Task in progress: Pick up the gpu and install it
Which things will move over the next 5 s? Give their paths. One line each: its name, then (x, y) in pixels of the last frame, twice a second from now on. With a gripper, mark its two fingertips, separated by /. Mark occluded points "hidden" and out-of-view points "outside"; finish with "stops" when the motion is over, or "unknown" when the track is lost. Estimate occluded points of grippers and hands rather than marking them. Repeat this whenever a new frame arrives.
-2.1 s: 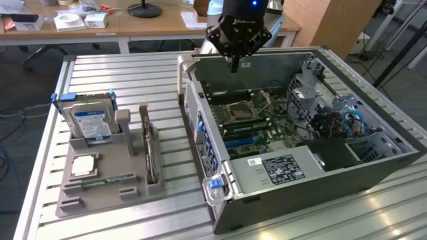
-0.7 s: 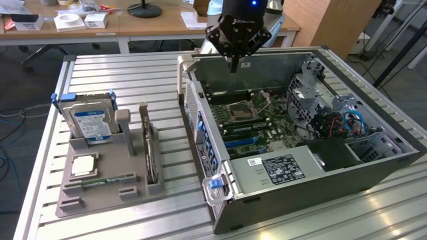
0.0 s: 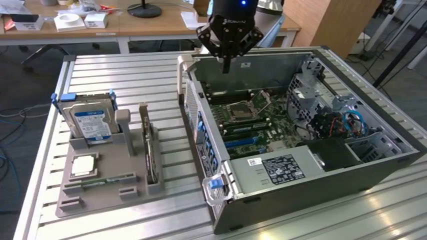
gripper: (224, 71)/(224, 71) (216, 72)/(216, 72) (208, 72)/(208, 72) (200, 73)/(200, 73) (192, 74)/(192, 74) (182, 75)/(182, 75) (172, 75)/(172, 75) (164, 76)/(164, 76) (156, 77)/(156, 77) (150, 77)/(149, 77) (147, 78)/(147, 78)

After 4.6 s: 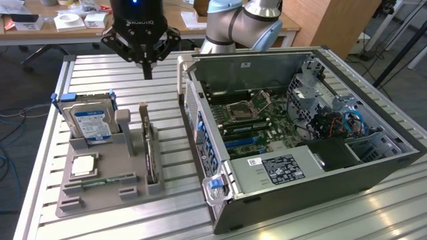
gripper: (148, 78)/(148, 78) (147, 78)/(147, 78) (147, 79)/(147, 79) (148, 82)/(148, 82) (148, 87)/(147, 87) (146, 91)/(146, 91) (145, 95)/(145, 95) stops

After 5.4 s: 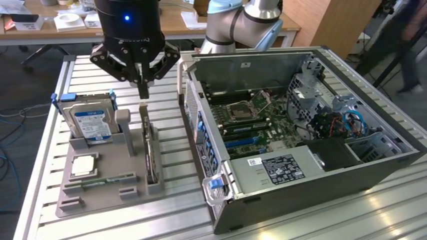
gripper: (145, 96)/(144, 96) (150, 96)/(139, 97) (154, 96)/(135, 97) (154, 99)/(136, 100) (155, 103)/(137, 104) (155, 106)/(137, 108) (155, 110)/(138, 111) (156, 113)/(139, 114) (156, 116)/(139, 118) (156, 119)/(140, 121) (156, 122)/(140, 124)

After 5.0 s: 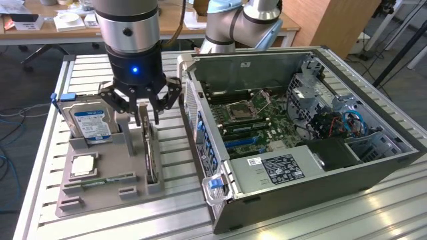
gripper: (156, 122)/(140, 124) (157, 125)/(141, 127) (156, 126)/(140, 127) (153, 126)/(137, 128) (153, 129)/(137, 130) (154, 132)/(138, 134) (154, 135)/(138, 137) (154, 138)/(139, 139) (155, 138)/(139, 140) (155, 141)/(139, 143) (155, 142)/(139, 144)

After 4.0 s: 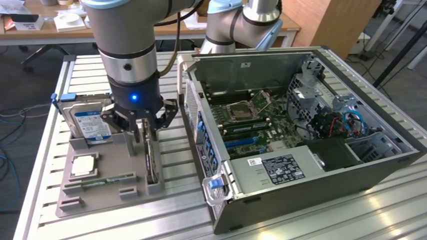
gripper: (155, 138)/(139, 140) (155, 141)/(139, 143) (155, 142)/(139, 144) (155, 145)/(140, 146) (156, 147)/(140, 148) (156, 148)/(141, 150) (156, 149)/(141, 151) stops

